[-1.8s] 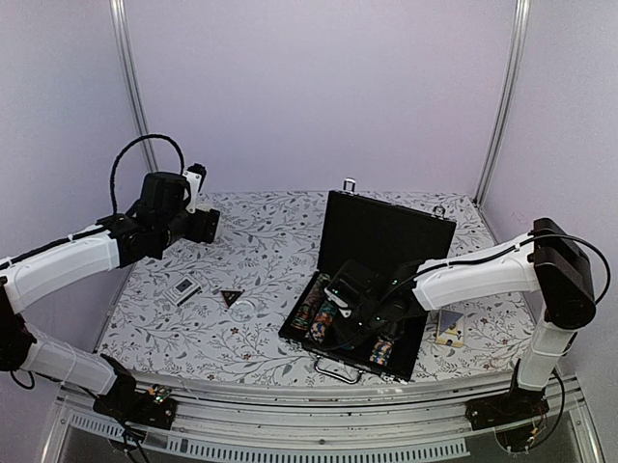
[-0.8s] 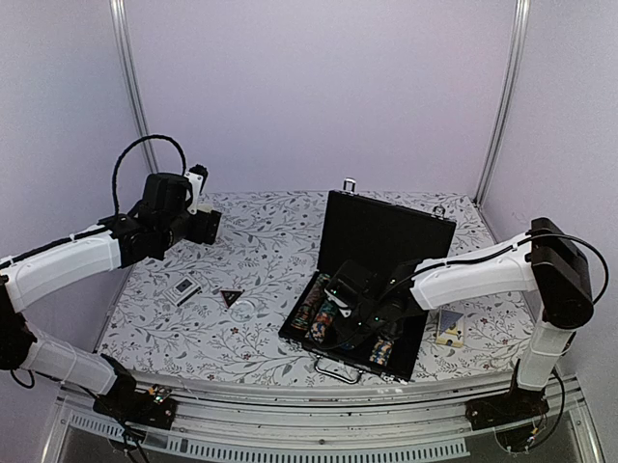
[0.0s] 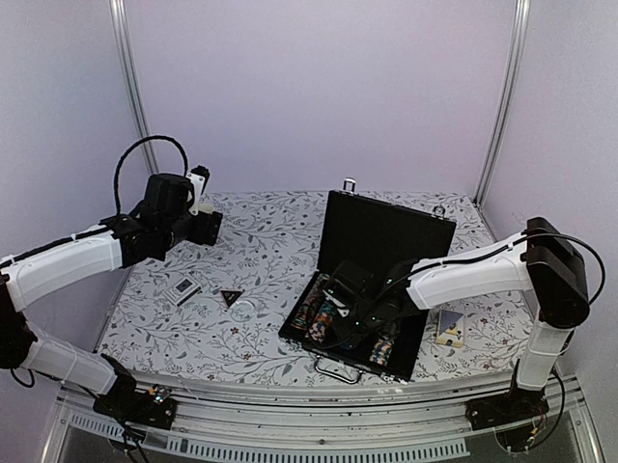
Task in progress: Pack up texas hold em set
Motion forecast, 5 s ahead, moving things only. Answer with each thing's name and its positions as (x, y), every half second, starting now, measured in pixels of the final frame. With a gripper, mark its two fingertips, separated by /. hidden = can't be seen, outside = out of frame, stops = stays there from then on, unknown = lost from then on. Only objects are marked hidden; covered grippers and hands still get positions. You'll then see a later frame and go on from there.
robot's right gripper: (340, 334)/(346, 330) (340, 333)/(345, 330) (339, 332)/(343, 330) (337, 321)/(342, 319) (340, 310)/(345, 309) (340, 310)/(345, 311) (340, 312)/(345, 312) (340, 312)/(345, 313) (340, 312)/(346, 313) (338, 312)/(351, 314) (339, 304)/(350, 306)

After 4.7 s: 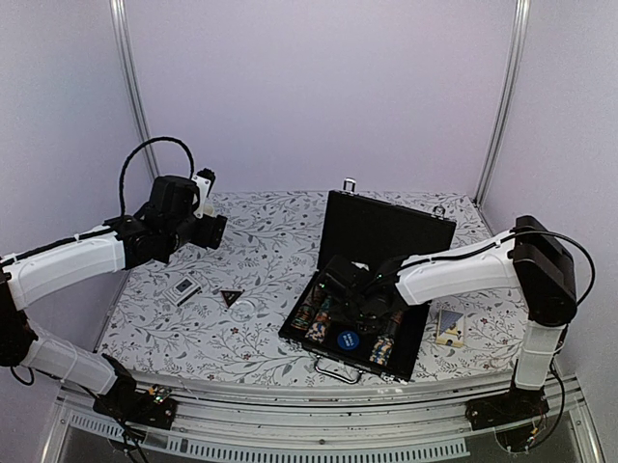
blue and yellow card deck: (450, 328) (450, 328) (450, 328) (450, 328) (450, 328) (452, 328) (453, 327) (459, 310) (439, 308) (392, 325) (367, 309)
robot's left gripper: (186, 209)/(221, 222) (186, 209)/(221, 222) (184, 203)/(220, 217) (188, 206)/(223, 221) (189, 206)/(224, 221) (190, 206)/(225, 221) (190, 206)/(226, 222) (190, 206)/(226, 222) (193, 207)/(228, 223) (196, 210)/(231, 227) (199, 211)/(233, 229)
robot's right gripper: (338, 311)/(350, 313) (344, 301)/(355, 303) (407, 296)/(431, 301) (442, 311)/(473, 324) (436, 327)/(467, 335) (435, 327)/(464, 330) (438, 326)/(463, 329) (446, 303)/(471, 309) (429, 310)/(452, 314) (381, 333)/(404, 327) (356, 320)/(376, 303)

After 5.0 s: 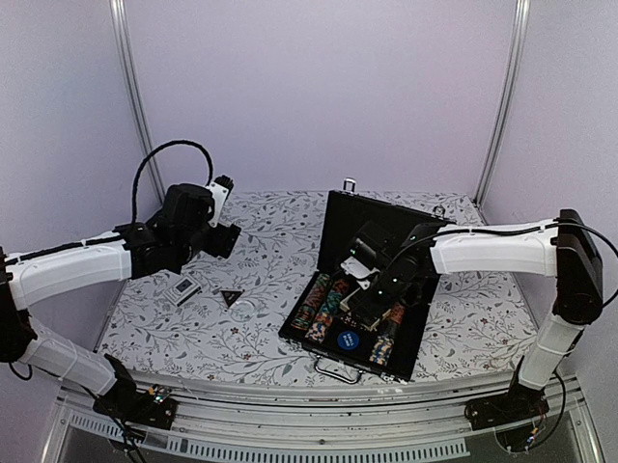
robot's left gripper: (199, 211)/(234, 229) (200, 212)/(235, 230) (201, 213)/(236, 231) (203, 214)/(237, 232) (205, 215)/(238, 234) (206, 216)/(240, 235) (206, 216)/(240, 235) (207, 217)/(241, 236) (209, 218)/(242, 238) (213, 221)/(245, 242) (214, 222)/(247, 243)
robot's right gripper: (355, 318)/(375, 301) (360, 314)/(376, 295) (361, 314)/(375, 295) (357, 310)/(374, 288) (353, 299)/(375, 280) (342, 287)/(366, 278) (339, 292)/(359, 284) (329, 297)/(348, 288) (328, 303)/(352, 287) (335, 311)/(361, 292) (341, 311)/(368, 291)

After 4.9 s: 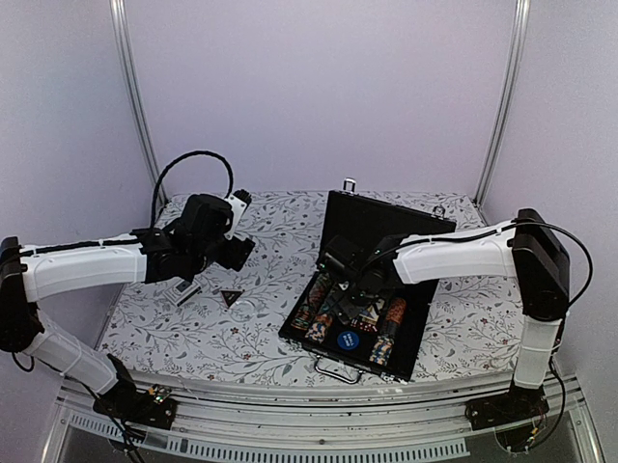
robot's left gripper: (214, 222)/(247, 243) (215, 222)/(248, 244) (217, 223)/(249, 245) (217, 224)/(250, 246) (219, 224)/(251, 246) (212, 226)/(245, 245) (155, 256)/(187, 252) (154, 281)/(182, 276) (166, 288)/(193, 285) (179, 288)/(208, 291) (179, 287)/(208, 292)
robot's right gripper: (339, 311)/(366, 291) (348, 311)/(375, 290) (354, 316)/(381, 295) (353, 315)/(381, 294) (349, 312)/(378, 295) (363, 298)/(392, 287) (367, 293)/(394, 281) (367, 292)/(393, 280) (365, 291)/(391, 279) (364, 295)/(390, 283) (363, 295)/(389, 284)

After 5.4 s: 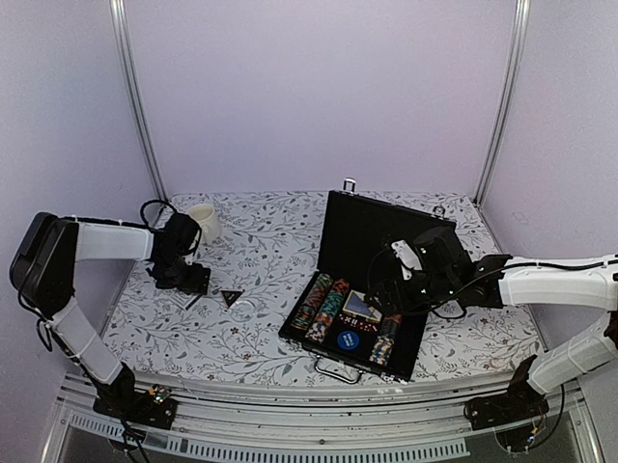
white and grey card deck: (186, 295) (188, 296) (188, 298) (184, 301) (227, 299) (272, 288) (307, 275) (321, 265) (346, 257) (362, 301) (358, 335)
robot's left gripper: (174, 286)/(204, 290) (180, 290)/(210, 293) (178, 294)/(207, 298) (177, 297)/(200, 299) (214, 300)/(238, 297) (293, 278)/(316, 267) (305, 275)/(326, 261) (309, 270)/(328, 254) (275, 246)/(308, 230) (183, 210)/(216, 205) (137, 208)/(168, 204)
robot's right gripper: (365, 299)/(391, 288) (365, 298)/(391, 288) (364, 298)/(390, 288) (363, 299)/(389, 288) (360, 297)/(385, 290) (322, 302)/(345, 294) (308, 286)/(331, 281) (317, 272)/(325, 271) (343, 261)/(347, 261) (378, 318)/(382, 316) (368, 343)/(370, 341)

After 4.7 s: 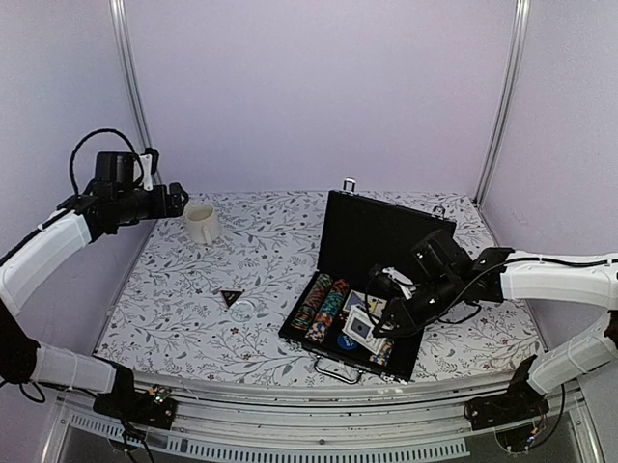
white and grey card deck: (365, 329) (354, 338) stops
robot's left gripper: (154, 201)/(187, 198) (139, 208)/(169, 204) (138, 209)/(168, 205) (138, 209)/(168, 205) (138, 211)/(169, 206) (139, 212)/(169, 208) (140, 214)/(170, 209) (141, 214)/(171, 210) (149, 216)/(180, 215) (160, 217)/(192, 219) (158, 220)/(190, 222)
robot's right gripper: (375, 333)/(378, 331) (362, 341)/(365, 340) (355, 340)/(358, 338) (356, 331)/(374, 321) (353, 318)/(366, 311) (347, 322)/(354, 318) (343, 331)/(346, 328) (343, 328)/(348, 325) (327, 298)/(350, 286) (257, 313)/(284, 295) (233, 329)/(257, 306)

